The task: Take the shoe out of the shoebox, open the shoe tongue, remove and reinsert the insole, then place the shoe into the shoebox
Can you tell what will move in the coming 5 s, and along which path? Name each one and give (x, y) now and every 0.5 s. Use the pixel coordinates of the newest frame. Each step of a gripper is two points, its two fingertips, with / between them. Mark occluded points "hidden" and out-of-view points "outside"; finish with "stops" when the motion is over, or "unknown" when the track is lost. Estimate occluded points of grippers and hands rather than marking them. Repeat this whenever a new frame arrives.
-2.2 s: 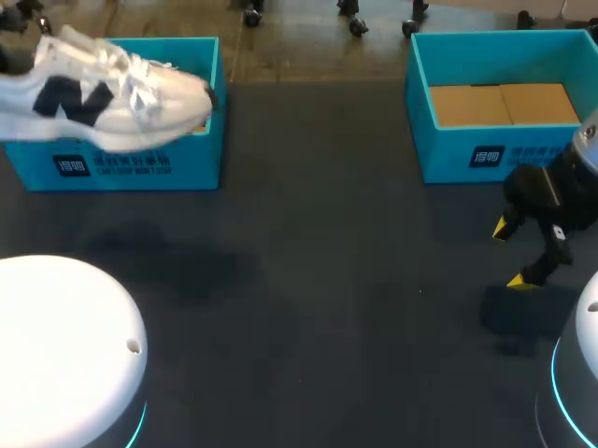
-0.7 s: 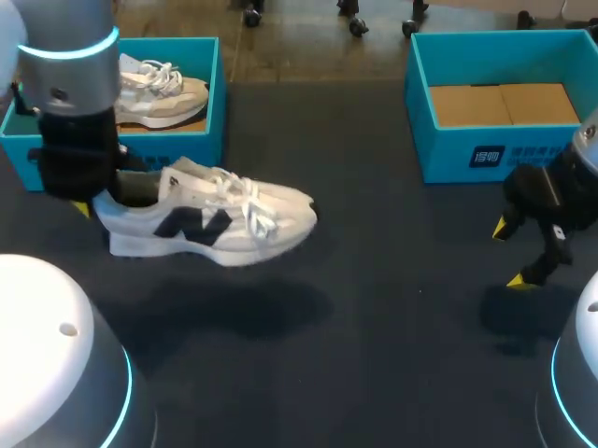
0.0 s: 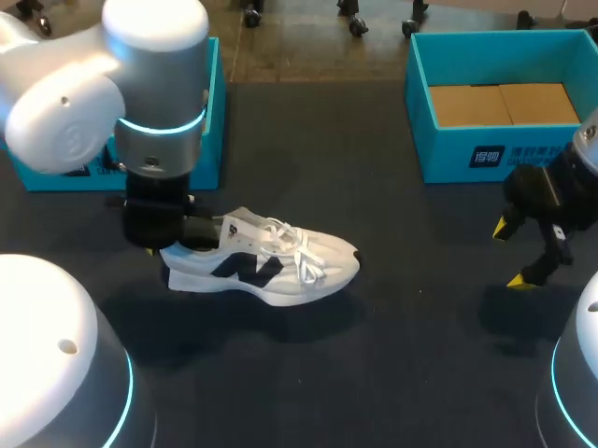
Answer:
white sneaker with black logo: (260, 259) (268, 262) (294, 284) (313, 300) (325, 315) (333, 322) stops
robot's left gripper: (165, 251)/(155, 250) (168, 250)/(158, 249) (202, 282)/(191, 281) (223, 294)/(213, 293) (235, 304)/(225, 304) (244, 310)/(234, 309) (264, 310)/(232, 308) (270, 278)/(215, 291) (239, 263)/(186, 286) (196, 252)/(155, 290) (188, 258)/(161, 300)

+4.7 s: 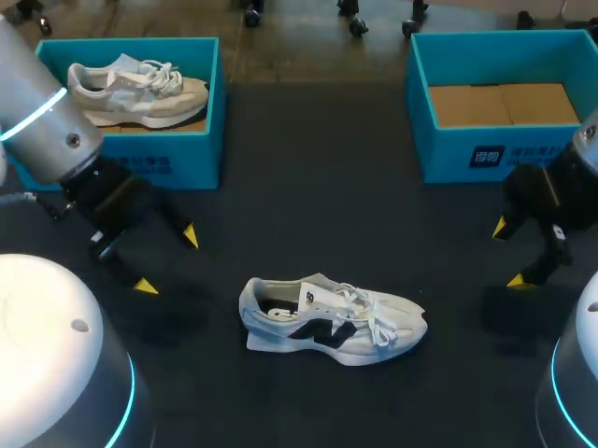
robot's left gripper: (191, 249)/(157, 291) (179, 254)/(157, 296) (168, 254)/(149, 296) (176, 273)/(162, 318) (182, 278)/(173, 322) (191, 285)/(183, 328) (209, 285)/(203, 327) (220, 286)/(215, 327) (229, 291)/(224, 332) (248, 291)/(242, 332) (258, 296)/(253, 337)

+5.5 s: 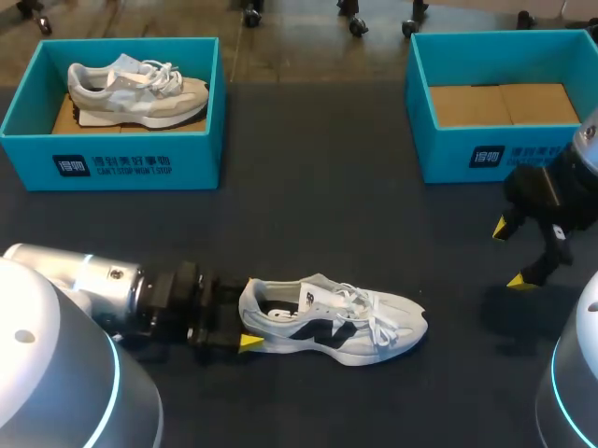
robot's left gripper: (267, 297)/(262, 340) (276, 297)/(272, 340) (283, 297)/(279, 339) stops
robot's right gripper: (513, 286)/(500, 242) (513, 286)/(500, 242) (513, 286)/(500, 242) (513, 286)/(500, 242) (510, 282)/(501, 239) (451, 262)/(470, 229) (406, 259)/(451, 242) (365, 259)/(423, 263) (323, 272)/(382, 277) (317, 277)/(373, 275) (303, 276)/(357, 269)

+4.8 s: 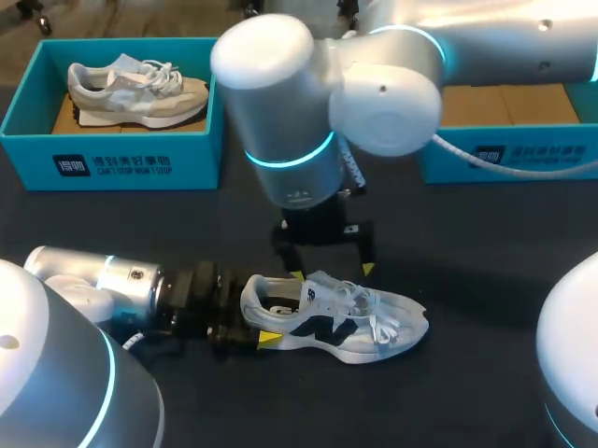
robot's right gripper: (308, 278)/(362, 272) (298, 285)/(352, 277) (291, 298)/(342, 286) (301, 305)/(349, 288) (312, 309)/(359, 289) (328, 298)/(365, 287) (341, 291)/(349, 290) (369, 290)/(370, 289) (395, 295)/(397, 294) (405, 305)/(407, 305) (404, 302)/(429, 307)

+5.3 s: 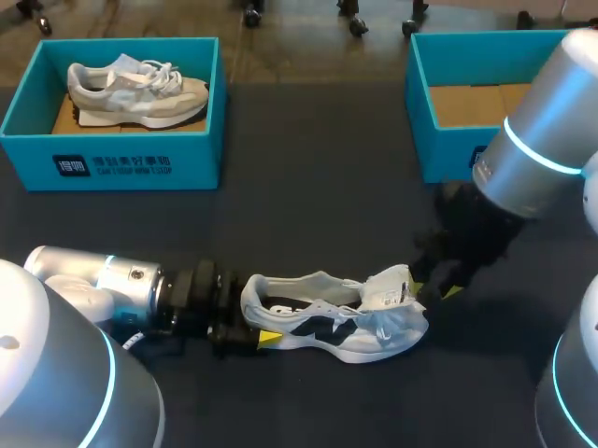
robot's right gripper: (413, 292)/(438, 294) (414, 252)/(436, 248) (381, 237)/(381, 237) (339, 238)/(339, 238) (305, 262)/(305, 262) (294, 273)/(294, 273) (292, 288)/(292, 288) (289, 298)/(289, 298) (291, 306)/(291, 306) (310, 304)/(310, 304) (319, 316)/(322, 302)

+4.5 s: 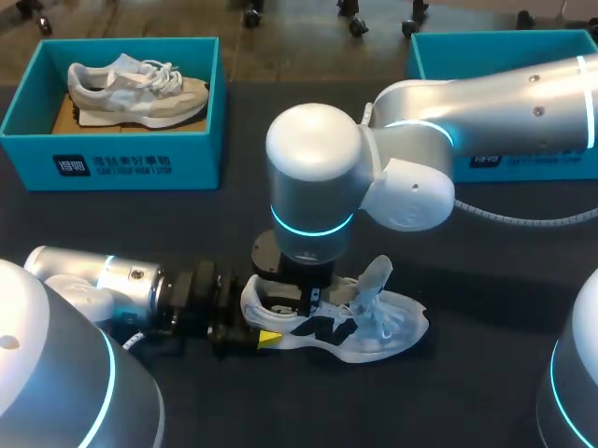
black insole with white logo: (334, 323) (334, 323) (334, 323) (332, 323) (330, 321) (330, 318) (329, 314) stops
robot's right gripper: (310, 304)/(310, 304) (319, 316)/(322, 302) (324, 322)/(326, 310) (320, 330)/(320, 328) (315, 322)/(315, 322) (325, 313)/(325, 313) (324, 301)/(324, 300) (320, 309)/(318, 286) (306, 308)/(308, 288) (304, 309)/(308, 294) (304, 305)/(308, 293)

